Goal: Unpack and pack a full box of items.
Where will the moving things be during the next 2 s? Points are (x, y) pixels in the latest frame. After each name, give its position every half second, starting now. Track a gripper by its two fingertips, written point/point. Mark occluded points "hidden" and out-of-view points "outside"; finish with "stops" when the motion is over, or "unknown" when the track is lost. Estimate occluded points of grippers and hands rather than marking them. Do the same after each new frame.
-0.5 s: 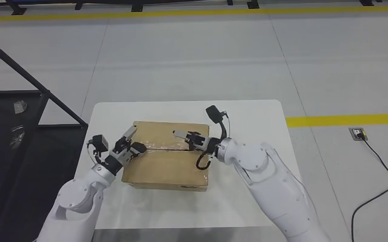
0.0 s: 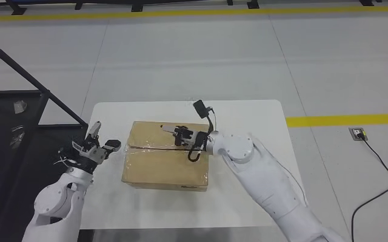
taped cardboard box: (167, 156) (172, 157) (177, 158) (181, 159) (181, 159)
robot's left gripper: (118, 142)/(97, 122) (131, 153)/(121, 132) (139, 156)/(126, 136) (125, 154)/(105, 134) (126, 153)/(106, 133)
robot's right gripper: (161, 125)/(177, 138) (153, 133)/(171, 145) (140, 141)/(156, 152) (130, 146)/(146, 156) (142, 145)/(157, 155)

